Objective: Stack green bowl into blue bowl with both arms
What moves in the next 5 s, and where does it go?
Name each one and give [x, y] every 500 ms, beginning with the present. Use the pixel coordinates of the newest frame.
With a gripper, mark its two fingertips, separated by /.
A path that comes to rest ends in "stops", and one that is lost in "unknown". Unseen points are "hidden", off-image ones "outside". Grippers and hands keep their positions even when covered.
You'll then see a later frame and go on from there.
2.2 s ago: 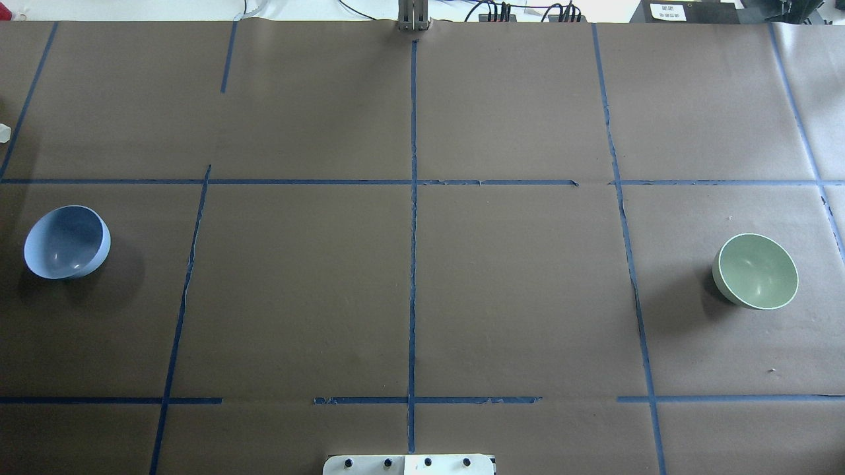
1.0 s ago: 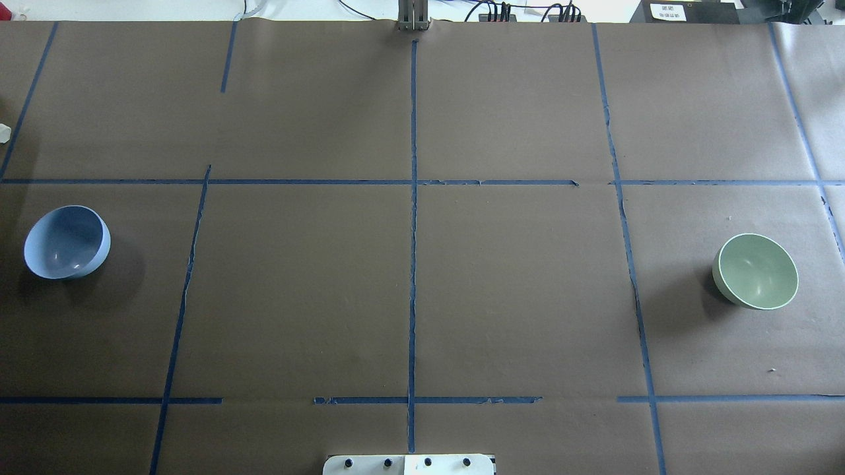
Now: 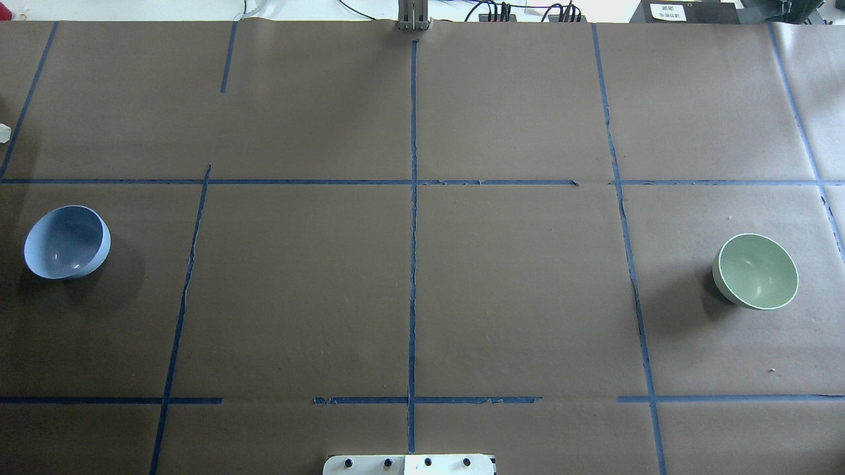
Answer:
blue bowl: [67, 243] [67, 243] [67, 243] [72, 242] [122, 214] [186, 188] [299, 202] [404, 244] [412, 262] stops
robot's left gripper: outside outside/[32, 221] [9, 251]/[56, 240] [32, 253]/[51, 249] [67, 246]/[69, 245] [164, 204]/[166, 203] [309, 227]/[311, 226] [373, 264]/[375, 264] [369, 271]/[381, 266] [328, 243]/[375, 224] [263, 220]/[316, 203]

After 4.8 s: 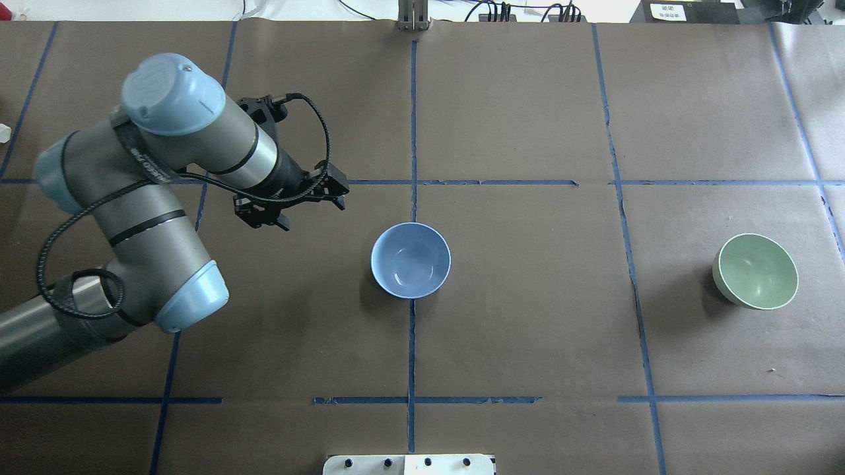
green bowl: [755, 272] [755, 272] [755, 272] [756, 273] [755, 274] [724, 238] [624, 226] [489, 228] [408, 233] [406, 249] [409, 256]
robot's left gripper: [291, 225]/[341, 206] [242, 213]/[297, 197] [231, 212]/[287, 196] [230, 210]/[286, 195] [225, 211]/[281, 195] [181, 208]/[237, 201] [84, 190]/[141, 195] [41, 178]/[99, 187] stops
robot's right gripper: outside [808, 215]/outside [769, 259]/[813, 264] [765, 277]/[805, 281] [774, 276]/[779, 276] [736, 236]/[738, 237] [594, 177]/[596, 178] [466, 214]/[468, 215] [439, 252]/[442, 253] [437, 261]/[439, 262] [424, 253]/[454, 261]

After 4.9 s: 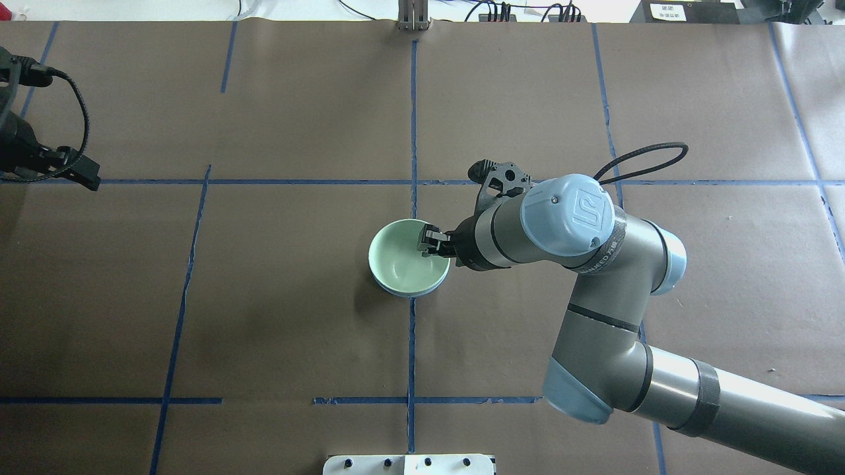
robot's left gripper: [36, 177]/[94, 185] [28, 172]/[86, 181] outside outside outside outside stops
robot's right gripper: [427, 255]/[450, 261] [436, 229]/[484, 243] [525, 189]/[573, 193] [671, 168]/[717, 160] [786, 166]/[830, 155] outside outside outside stops

